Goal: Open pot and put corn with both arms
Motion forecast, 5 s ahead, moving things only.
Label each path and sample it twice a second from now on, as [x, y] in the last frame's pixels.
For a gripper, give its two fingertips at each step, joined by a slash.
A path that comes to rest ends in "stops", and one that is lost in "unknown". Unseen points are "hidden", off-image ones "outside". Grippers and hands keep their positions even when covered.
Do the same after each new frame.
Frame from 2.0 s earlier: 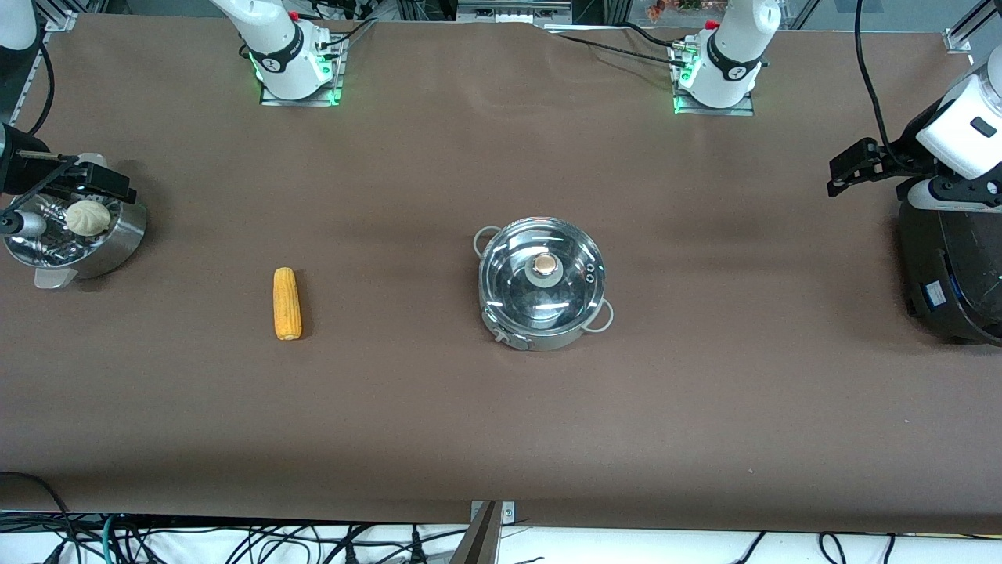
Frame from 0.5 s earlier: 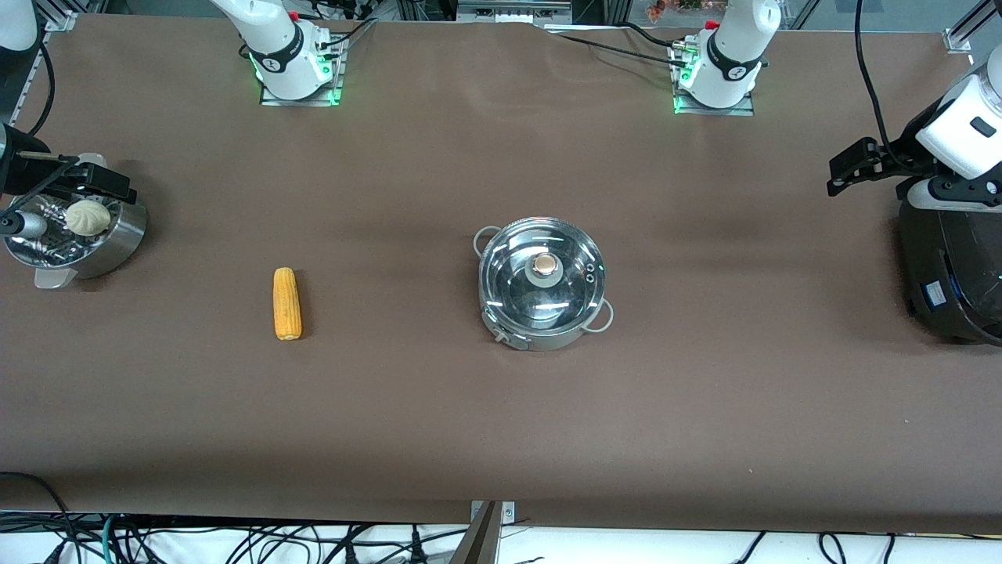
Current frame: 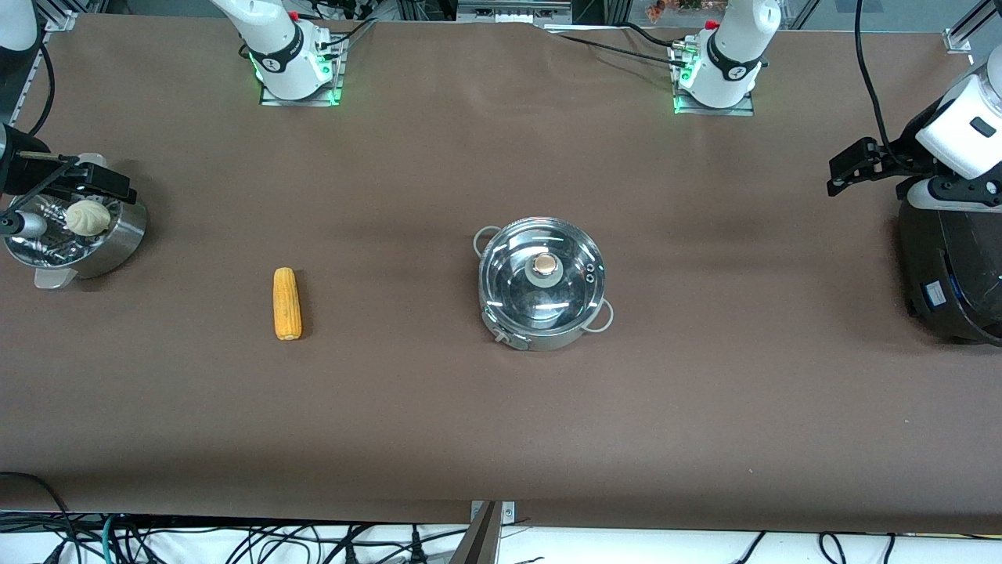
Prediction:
robot's left gripper: [831, 189]/[896, 193] [829, 189]/[893, 193] [787, 186]/[849, 194] [694, 192]/[756, 201] [557, 227]/[613, 233] [532, 268]/[583, 273] [525, 277]/[574, 282] [516, 270]/[563, 276] [516, 266]/[562, 272] [522, 261]/[565, 267] [529, 263]/[557, 266]
robot's right gripper: [72, 195]/[132, 198] [72, 195]/[131, 199] [76, 203]/[135, 207] [104, 235]/[159, 238] [158, 281]/[210, 280] [200, 307]/[248, 304] [228, 314]/[274, 309] [250, 318]/[292, 313] [256, 314]/[297, 309] [262, 309]/[303, 304] [266, 308]/[303, 304]

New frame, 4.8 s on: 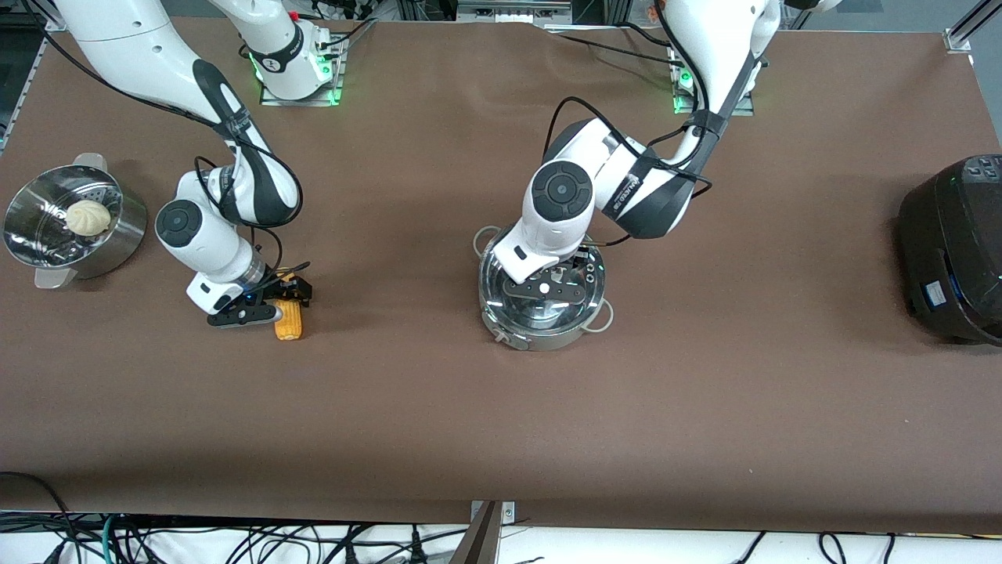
yellow corn cob: [286, 304] [286, 304] [279, 304] [269, 299] [248, 276] [297, 265] [386, 253] [466, 245] [491, 248] [515, 252] [535, 257]
glass pot lid with knob: [542, 274] [543, 274] [570, 268] [619, 263] [750, 268] [762, 303] [748, 313] [739, 315] stops
robot's left gripper: [528, 262]/[559, 266] [531, 263]/[556, 266] [525, 258]/[551, 260] [609, 244]/[638, 246] [755, 256]/[786, 260] [759, 294]/[787, 297] [739, 308]/[763, 311] [737, 304]/[760, 307] [731, 304]/[768, 308] [739, 308]/[784, 313] [772, 294]/[825, 301]
robot's right gripper: [264, 308]/[303, 303] [274, 308]/[298, 305] [277, 309]/[294, 306] [260, 302]/[275, 300] [237, 282]/[254, 280] [288, 271]/[305, 270] [368, 258]/[385, 258] [456, 248]/[472, 249] [500, 246]/[516, 247] [516, 253]/[532, 255] [529, 256]/[544, 258]

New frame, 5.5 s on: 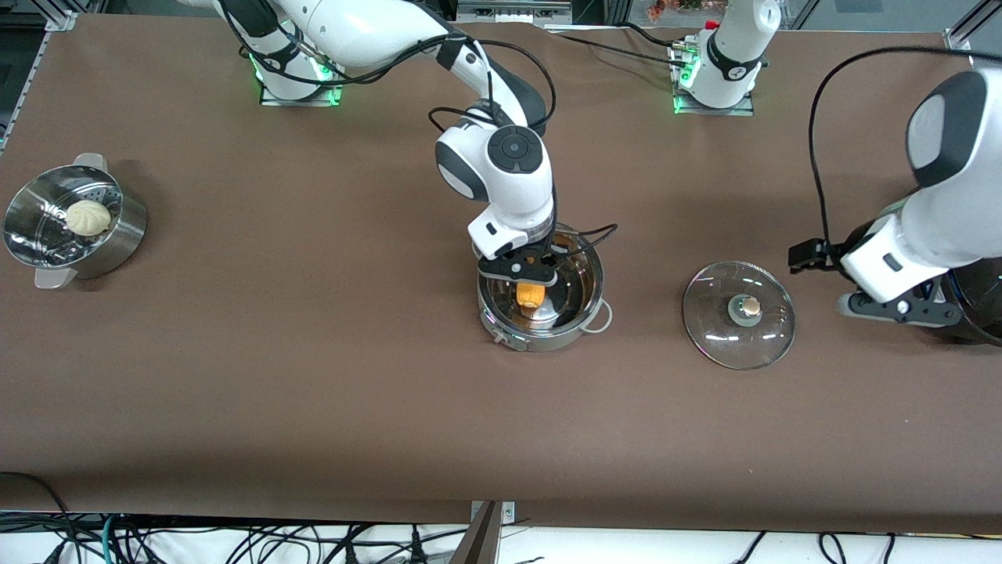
yellow corn cob: [532, 269] [531, 277] [532, 289] stops
robot's left gripper: [795, 267]/[854, 274] [826, 208]/[893, 213] [825, 198]/[889, 197] stops
robot's right gripper: [525, 269]/[540, 271] [524, 276]/[538, 278] [510, 274]/[548, 280] [497, 270]/[542, 276] [451, 283]/[502, 285] [340, 308]/[395, 311] [218, 328]/[276, 332] [141, 327]/[198, 331] [123, 299]/[178, 305] [105, 259]/[160, 267] [91, 215]/[148, 224]

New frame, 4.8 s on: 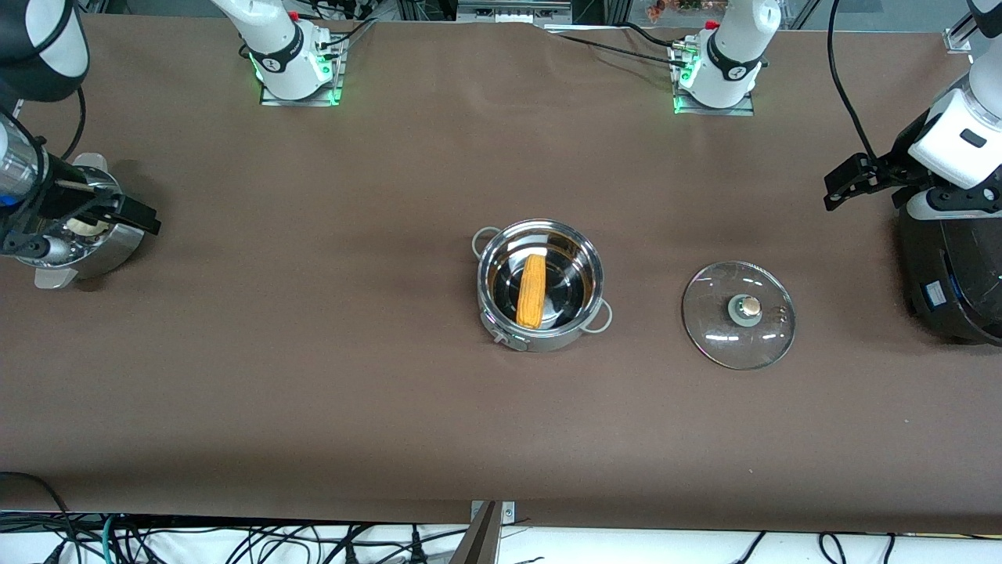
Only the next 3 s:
robot's right gripper: [99, 221]/[155, 230] [84, 219]/[143, 227] [72, 212]/[133, 220] [71, 211]/[131, 219] [72, 211]/[132, 219] [70, 217]/[130, 225] [71, 220]/[131, 228]

